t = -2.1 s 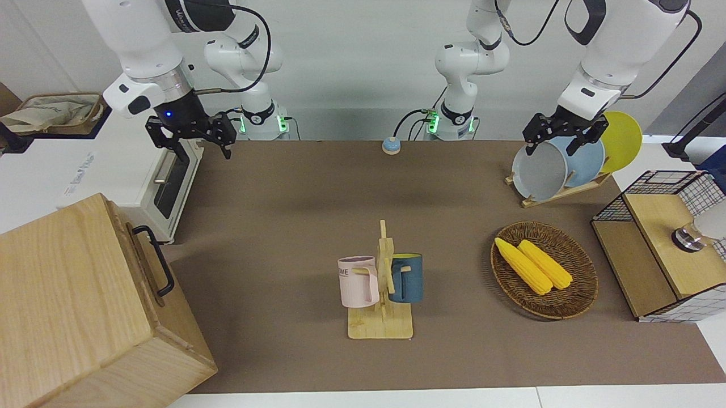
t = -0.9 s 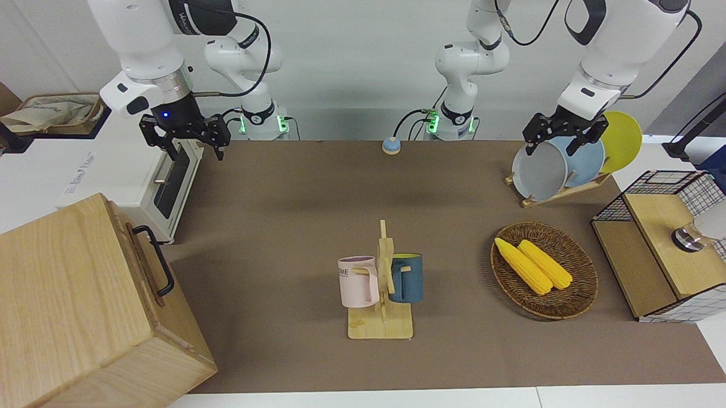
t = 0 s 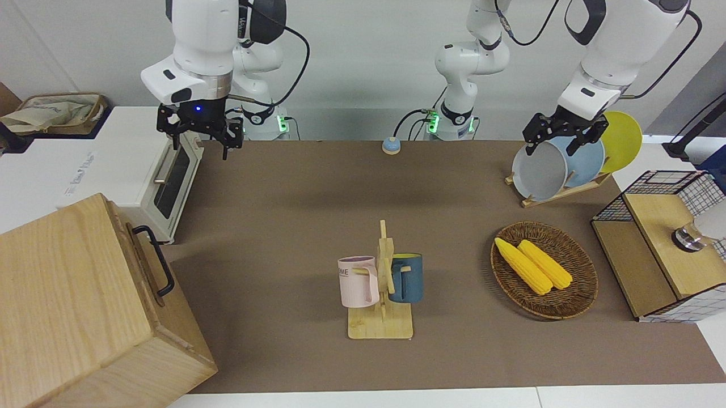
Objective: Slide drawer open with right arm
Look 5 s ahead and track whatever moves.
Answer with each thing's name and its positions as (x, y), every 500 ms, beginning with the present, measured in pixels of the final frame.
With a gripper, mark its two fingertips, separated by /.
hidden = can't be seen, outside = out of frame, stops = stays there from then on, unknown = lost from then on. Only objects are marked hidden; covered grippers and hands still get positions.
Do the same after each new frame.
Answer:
robot's right gripper: (178, 147)/(223, 156) (186, 152)/(229, 167) (188, 166)/(225, 182) (189, 186)/(219, 202) (174, 214)/(197, 228) (154, 227)/(175, 243) (149, 239)/(170, 255) (146, 246)/(165, 261) (142, 252)/(158, 265) (150, 264)/(154, 268) (155, 261)/(160, 265)

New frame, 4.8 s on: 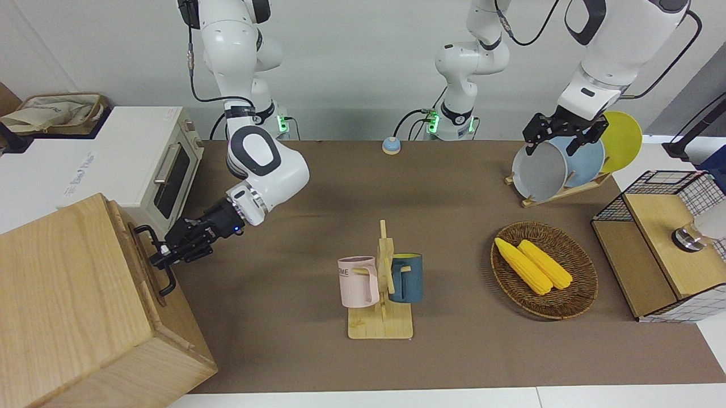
wooden drawer with black handle: (84, 305) (101, 295) (126, 282) (155, 267) (177, 255) (196, 245) stops
small green box: hidden (129, 269) (154, 256) (184, 240) (208, 228) (227, 217) stops
robot's right gripper: (152, 264)/(156, 267) (170, 254)/(174, 257) (195, 240)/(198, 244) (225, 223)/(228, 227) (249, 210)/(251, 214) (268, 199)/(270, 203) (272, 196)/(274, 200) (275, 190)/(278, 200) (280, 181)/(287, 203) (289, 177)/(300, 198) (302, 165)/(325, 184)

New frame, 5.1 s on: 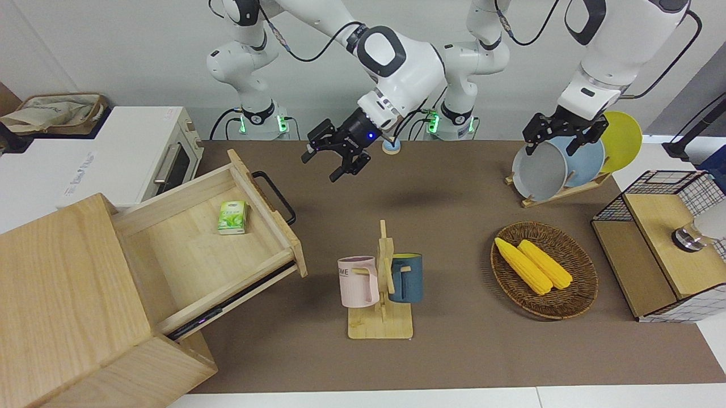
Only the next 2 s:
robot's right gripper: (304, 160)/(331, 178) (269, 138)/(309, 150) (222, 123)/(265, 130) (182, 127)/(225, 130) (177, 137)/(218, 137)

